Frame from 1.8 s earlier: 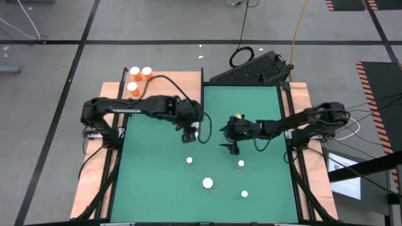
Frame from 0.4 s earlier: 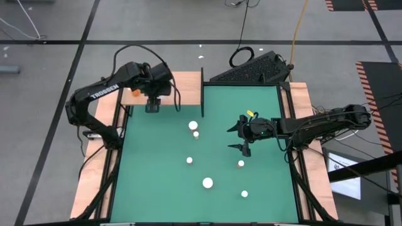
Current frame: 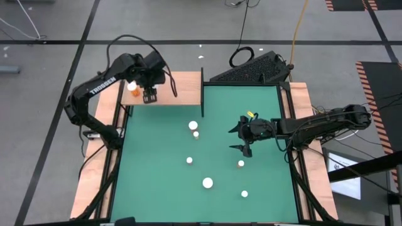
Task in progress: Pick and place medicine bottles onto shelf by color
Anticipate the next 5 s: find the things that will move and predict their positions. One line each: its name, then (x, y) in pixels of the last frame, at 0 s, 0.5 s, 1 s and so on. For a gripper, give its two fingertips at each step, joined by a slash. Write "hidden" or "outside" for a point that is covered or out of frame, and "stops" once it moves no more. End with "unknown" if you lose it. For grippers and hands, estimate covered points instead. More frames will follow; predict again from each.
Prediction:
robot's left gripper: (152, 83)/(154, 92) (147, 79)/(151, 87) (146, 84)/(150, 92) (146, 84)/(151, 91) (146, 83)/(151, 91) (146, 85)/(151, 92) (147, 80)/(154, 90) (154, 82)/(162, 94) (181, 112)/(184, 127) (188, 122)/(190, 138) (189, 131)/(190, 147)
robot's right gripper: (229, 146)/(228, 132) (229, 146)/(228, 132) (229, 146)/(228, 132) (229, 146)/(228, 132) (229, 146)/(228, 132) (229, 146)/(228, 132) (229, 146)/(228, 132) (229, 146)/(228, 132) (227, 145)/(227, 132) (225, 148)/(224, 135) (222, 155)/(221, 141)

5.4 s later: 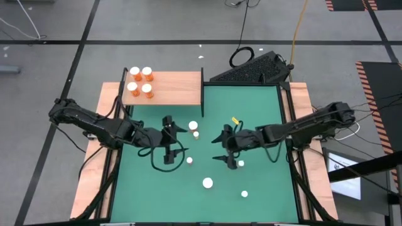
robot's left gripper: (188, 132)/(189, 148) (185, 136)/(186, 152) (186, 146)/(186, 164) (189, 152)/(188, 170) (193, 157)/(193, 175) stops
robot's right gripper: (212, 157)/(211, 143) (202, 180)/(198, 162) (208, 191)/(203, 174) (215, 198)/(211, 181) (216, 189)/(214, 173) (216, 187)/(213, 172) (214, 191)/(211, 176) (211, 193)/(207, 179) (210, 190)/(207, 179) stops

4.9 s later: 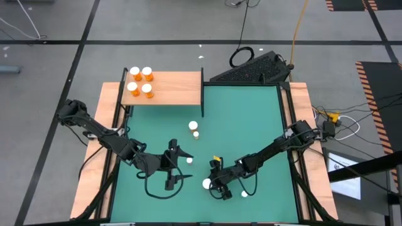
orange medicine bottle with white cap: (207, 183) (208, 170) (210, 154) (211, 139) (210, 135) (210, 135) (211, 136) stops
robot's left gripper: (194, 158)/(193, 176) (194, 152)/(195, 169) (196, 139)/(198, 155) (198, 135)/(199, 151) (201, 128)/(202, 146) (205, 128)/(207, 146) (209, 128)/(211, 146) (208, 125)/(209, 143) (208, 127)/(209, 145) (208, 129)/(209, 143) (209, 131)/(209, 141)
robot's right gripper: (209, 188)/(206, 181) (209, 185)/(206, 178) (212, 154)/(213, 146) (211, 144)/(213, 137) (209, 139)/(210, 131) (208, 139)/(210, 132) (208, 140)/(209, 133) stops

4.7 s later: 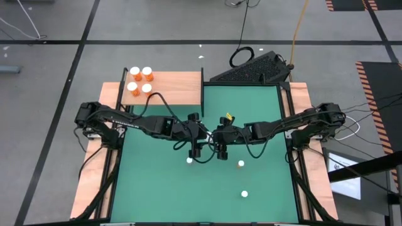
orange medicine bottle with white cap: (212, 137) (212, 137) (205, 136) (192, 109) (179, 81) (170, 71) (164, 69) (164, 71) stops
robot's left gripper: (208, 131)/(209, 142) (208, 131)/(209, 141) (206, 129)/(206, 140) (191, 96)/(195, 105) (175, 71)/(181, 79) (167, 63)/(173, 69) (161, 64)/(168, 69) (160, 67)/(167, 72) (161, 70)/(168, 75) (160, 69)/(168, 75) (155, 64)/(165, 71)
robot's right gripper: (208, 143)/(209, 135) (208, 142)/(209, 134) (210, 140)/(214, 124) (229, 126)/(237, 110) (232, 119)/(241, 103) stops

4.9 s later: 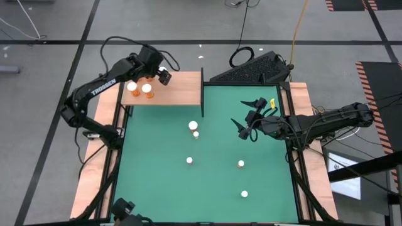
robot's left gripper: (156, 66)/(166, 73) (162, 68)/(170, 76) (182, 95)/(186, 105) (186, 109)/(191, 120) (185, 110)/(193, 121) (186, 113)/(195, 123) (187, 116)/(196, 126) (188, 118)/(197, 128) (189, 120)/(198, 130) stops

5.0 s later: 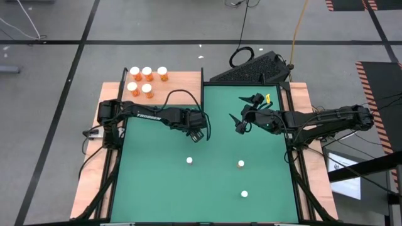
orange medicine bottle with white cap: hidden hidden hidden hidden (175, 100) (167, 91) (163, 87) stops
robot's left gripper: (190, 121)/(195, 128) (190, 118)/(195, 125) (187, 115)/(192, 122) (179, 107)/(184, 115) (171, 97)/(177, 104) (163, 89)/(169, 95) (158, 83)/(164, 90) (155, 79)/(165, 89) (154, 79)/(165, 89) (153, 100)/(163, 109) (145, 99)/(153, 103)

